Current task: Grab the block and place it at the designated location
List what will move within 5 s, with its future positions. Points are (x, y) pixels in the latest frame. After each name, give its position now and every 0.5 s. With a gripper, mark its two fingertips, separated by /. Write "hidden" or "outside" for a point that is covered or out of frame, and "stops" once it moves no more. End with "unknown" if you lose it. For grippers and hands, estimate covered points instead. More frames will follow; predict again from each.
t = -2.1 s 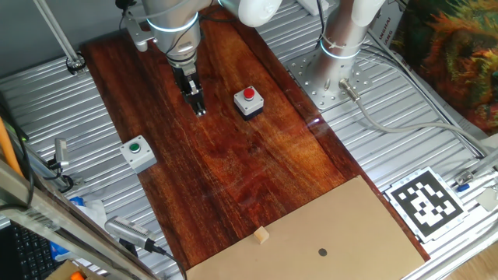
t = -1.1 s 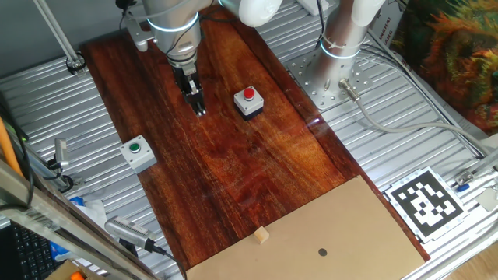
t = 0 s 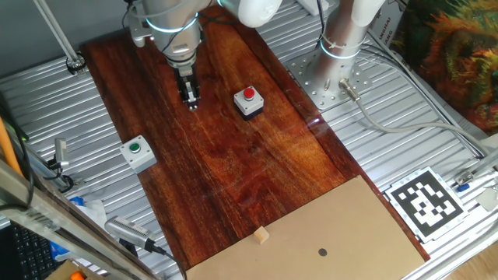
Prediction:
gripper: (192, 110)/(189, 99) (194, 107)/(194, 107) (210, 134)/(210, 134) (212, 134)/(212, 134) (203, 154)/(203, 154) (201, 163)/(201, 163) stops

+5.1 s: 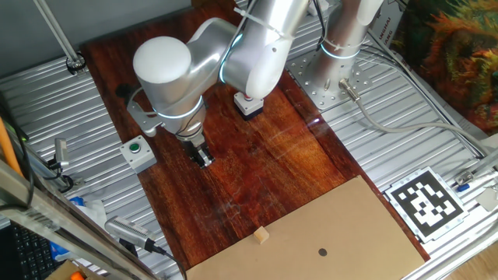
gripper: (200, 163)/(200, 163) (201, 163)/(201, 163) (207, 169)/(207, 169) (229, 190)/(229, 190) (251, 219)/(251, 219) (272, 239)/(272, 239) (271, 238)/(271, 238) (269, 234)/(269, 234) (268, 233)/(268, 233) (261, 229)/(259, 226) (265, 236)/(254, 221)

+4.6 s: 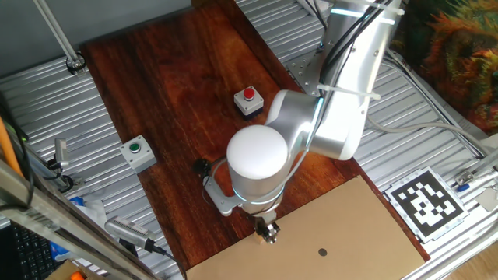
small wooden block: (261, 235) (261, 235) (261, 235) (261, 235) (261, 235) (263, 235) (269, 238) (273, 240) stops
gripper: (263, 232)/(257, 223) (268, 241)/(249, 215) (268, 244)/(248, 216) (267, 248)/(249, 223) (263, 242)/(254, 229) (262, 240)/(256, 232) (273, 243)/(268, 234) stops

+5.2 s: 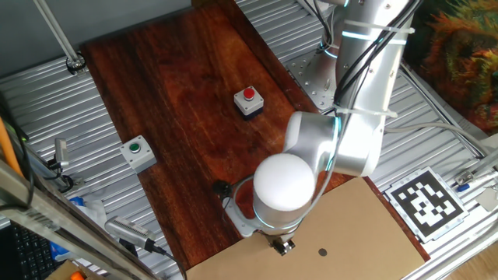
small wooden block: (275, 241) (276, 239) (276, 240) (276, 240) (276, 239) (278, 237) (283, 232) (293, 231) (311, 243) (326, 250) (328, 253)
gripper: (275, 243)/(269, 235) (276, 242)/(269, 234) (276, 241)/(268, 235) (276, 242)/(268, 235) (276, 242)/(268, 235) (278, 241)/(271, 235) (282, 236)/(274, 230) (294, 234)/(287, 227) (312, 245)/(304, 238) (327, 252)/(320, 244) (331, 255)/(324, 247)

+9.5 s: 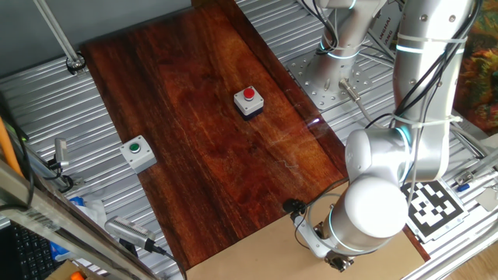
gripper: (326, 257)/(320, 248) (326, 257)/(320, 249) (326, 257)/(319, 249) (326, 257)/(319, 249) (327, 258)/(318, 247) (327, 258)/(318, 247) (328, 258)/(318, 246) (327, 241)/(316, 230) (317, 225)/(306, 215) (316, 227)/(305, 216) (300, 215)/(289, 205)

